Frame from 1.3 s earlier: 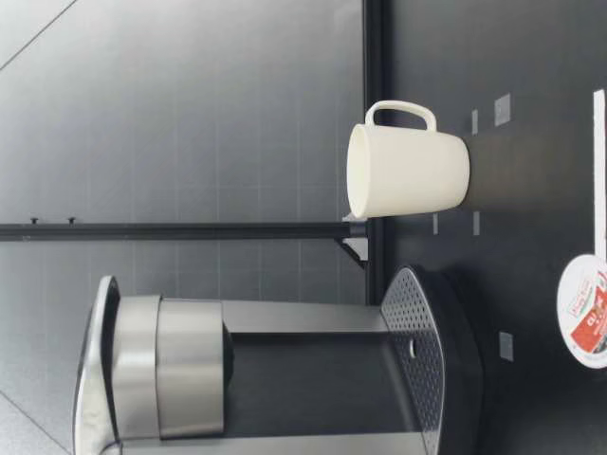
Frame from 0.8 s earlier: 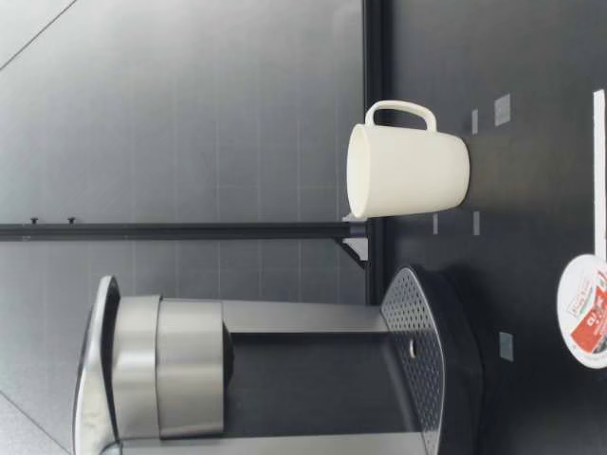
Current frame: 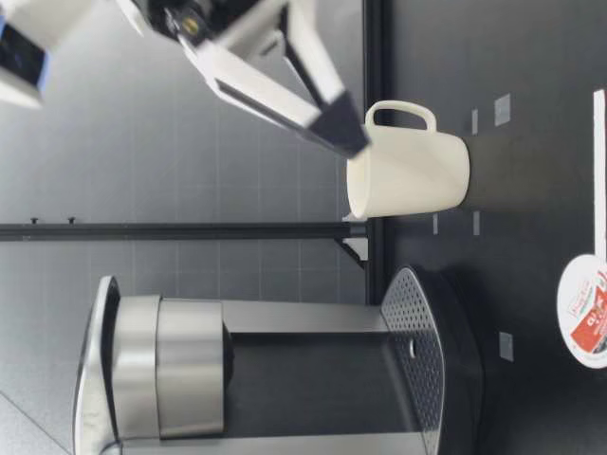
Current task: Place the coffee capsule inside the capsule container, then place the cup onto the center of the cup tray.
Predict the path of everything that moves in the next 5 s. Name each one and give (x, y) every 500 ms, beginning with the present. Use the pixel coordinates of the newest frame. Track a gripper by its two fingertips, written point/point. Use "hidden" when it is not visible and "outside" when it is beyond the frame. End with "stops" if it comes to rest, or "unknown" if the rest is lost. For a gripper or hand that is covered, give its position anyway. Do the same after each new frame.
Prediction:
white coffee capsule: (588, 311) (588, 311) (588, 311) (588, 311) (588, 311) (588, 311) (537, 282) (451, 233) (366, 184) (352, 78) (368, 59)
robot's left gripper: outside outside outside outside outside outside outside outside (82, 346)/(80, 347) (142, 317)/(146, 316) (142, 325)/(150, 324)
robot's right gripper: (348, 144)/(344, 147) (503, 163)/(438, 178) (594, 207)/(503, 215) outside/(524, 255) outside/(541, 279) outside/(539, 311) outside/(554, 316) (501, 309)/(455, 296) (312, 169)/(311, 177) (308, 55)/(308, 80) (328, 34)/(323, 61)

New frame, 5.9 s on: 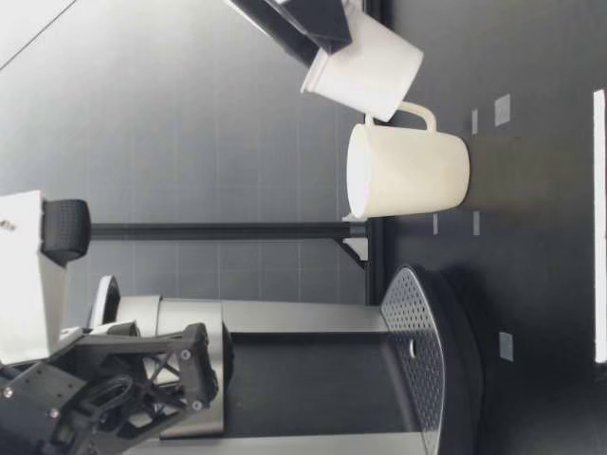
white coffee capsule: (363, 63) (363, 63) (356, 65) (351, 68) (346, 71) (338, 75) (271, 109) (150, 168) (70, 223) (74, 267) (82, 301)
silver coffee machine lid with handle: (117, 367) (111, 367) (91, 370) (75, 373) (63, 376) (53, 381) (49, 383) stops
robot's left gripper: (134, 347)/(142, 346) (105, 340)/(113, 338) (36, 363)/(45, 361) outside/(6, 380) outside outside outside outside outside outside outside
robot's right gripper: (322, 38)/(319, 64) (320, 38)/(318, 64) (315, 41)/(314, 66) (310, 42)/(309, 68) (305, 46)/(306, 71) (294, 51)/(299, 74) (286, 54)/(293, 77) (143, 125)/(166, 135) (22, 213)/(38, 193) (33, 282)/(42, 254) (52, 297)/(59, 268)

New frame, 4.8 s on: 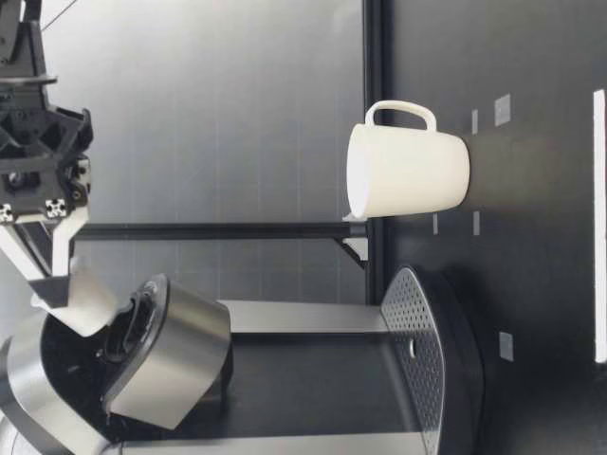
white coffee capsule: (77, 297) (93, 310) (109, 321) (120, 325) (125, 326) (126, 331) (127, 349) hidden hidden hidden hidden
silver coffee machine lid with handle: (48, 383) (48, 383) (48, 383) (48, 383) (48, 383) (50, 382) (60, 378) (78, 374) (93, 371) (104, 369) (115, 367)
robot's left gripper: outside outside outside outside outside outside outside (27, 404)/(25, 401) (51, 358)/(49, 355) (66, 342)/(64, 338) outside
robot's right gripper: (50, 292)/(57, 264) (74, 305)/(77, 276) (85, 321)/(87, 288) (84, 335)/(85, 288) (27, 280)/(39, 244) outside outside outside outside outside outside/(22, 101)

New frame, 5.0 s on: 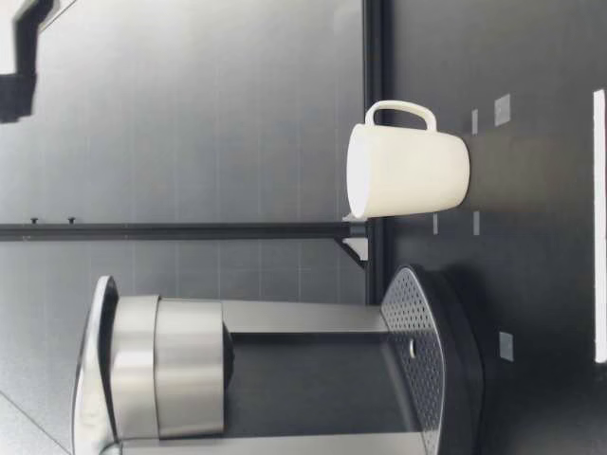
cream mug: (406, 166) (406, 166) (406, 166) (406, 166) (406, 166) (406, 166) (406, 166) (402, 174) (383, 217) (363, 260) (349, 297)
robot's right gripper: outside/(22, 101) (158, 93)/(146, 89) (275, 93)/(265, 105) (338, 111)/(322, 122) (361, 113)/(342, 123) (386, 110)/(366, 120) (396, 116)/(376, 125) (386, 122)/(381, 125) (344, 148)/(342, 149) (331, 217)/(328, 216) (334, 254)/(331, 253)

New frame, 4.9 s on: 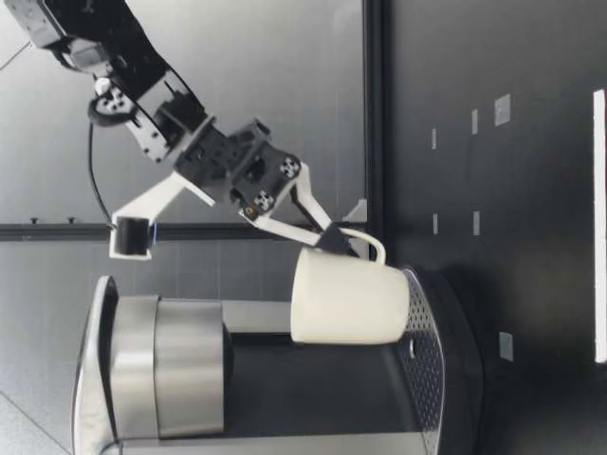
cream mug: (348, 295) (353, 306) (357, 315) (360, 325) (362, 335) (363, 341) stops
robot's left gripper: outside outside outside outside outside outside outside (0, 408)/outside (71, 382)/(70, 378) (83, 376)/(83, 372) (93, 376)/(93, 372)
robot's right gripper: (331, 248)/(329, 247) (340, 262)/(337, 261) (344, 272)/(341, 270) (340, 284)/(337, 282) (344, 287)/(341, 285) (350, 290)/(336, 281) (333, 257)/(319, 251) (256, 199)/(249, 192) (181, 185)/(180, 175) (181, 185)/(180, 175) (186, 183)/(185, 173)

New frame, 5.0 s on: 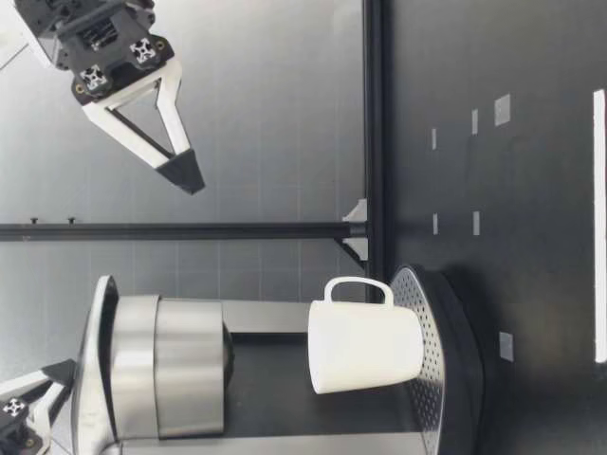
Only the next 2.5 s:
robot's left gripper: (93, 376)/(93, 372) (105, 388)/(105, 384) (56, 366)/(56, 362) (73, 351)/(74, 348) (89, 348)/(90, 345) (96, 358)/(97, 354)
robot's right gripper: (186, 183)/(185, 173) (186, 184)/(184, 174) (191, 183)/(189, 173) (190, 184)/(187, 174) (201, 178)/(197, 169) (202, 178)/(197, 169)

